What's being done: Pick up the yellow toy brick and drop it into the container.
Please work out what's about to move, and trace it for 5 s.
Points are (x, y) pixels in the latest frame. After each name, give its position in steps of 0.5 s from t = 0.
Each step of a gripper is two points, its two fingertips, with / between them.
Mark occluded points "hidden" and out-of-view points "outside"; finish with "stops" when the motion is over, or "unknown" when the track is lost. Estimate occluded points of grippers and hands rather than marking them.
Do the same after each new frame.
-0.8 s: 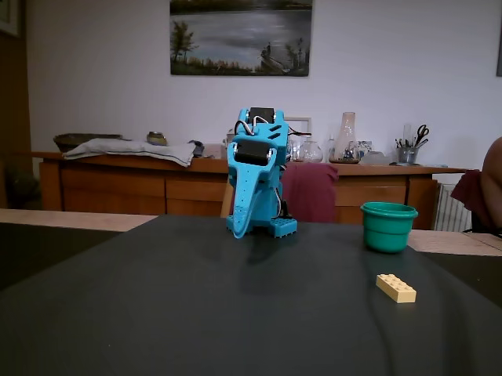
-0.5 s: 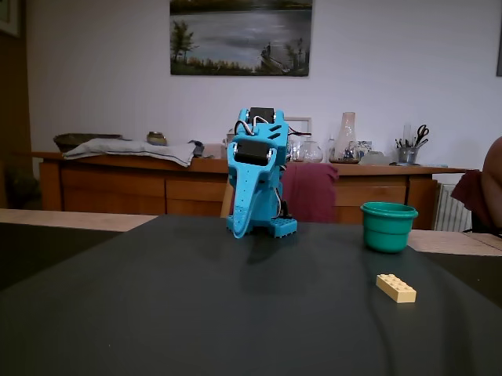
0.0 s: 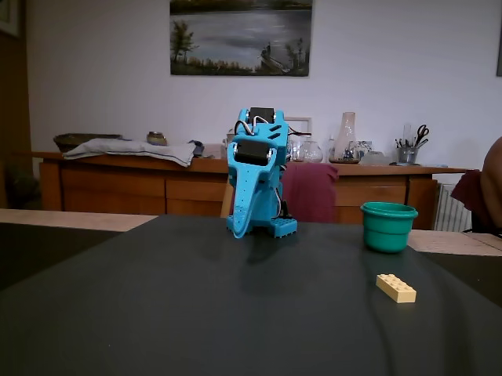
gripper: (240, 233)/(240, 233) (240, 233)/(240, 233) (240, 233)/(240, 233) (240, 231)/(240, 231) (259, 160)/(259, 160) (312, 157)/(312, 157) (388, 170)/(388, 170) (385, 203)/(385, 203) (368, 255)/(394, 252) (373, 261)/(412, 257) (370, 292)/(409, 287)

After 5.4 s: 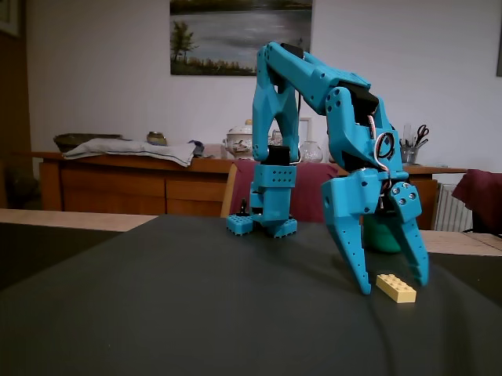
yellow toy brick: (395, 288) (372, 272) (381, 205) (393, 166) (398, 163) (389, 183) hidden hidden hidden hidden hidden
gripper: (371, 296)/(409, 291) (364, 294)/(373, 293) (381, 195)/(389, 193) (389, 165)/(394, 162) (391, 167)/(396, 164) (383, 186)/(388, 184) (384, 186)/(392, 182) (392, 138)/(392, 138) (266, 50)/(266, 50) (258, 124)/(258, 124) (235, 224)/(235, 224)

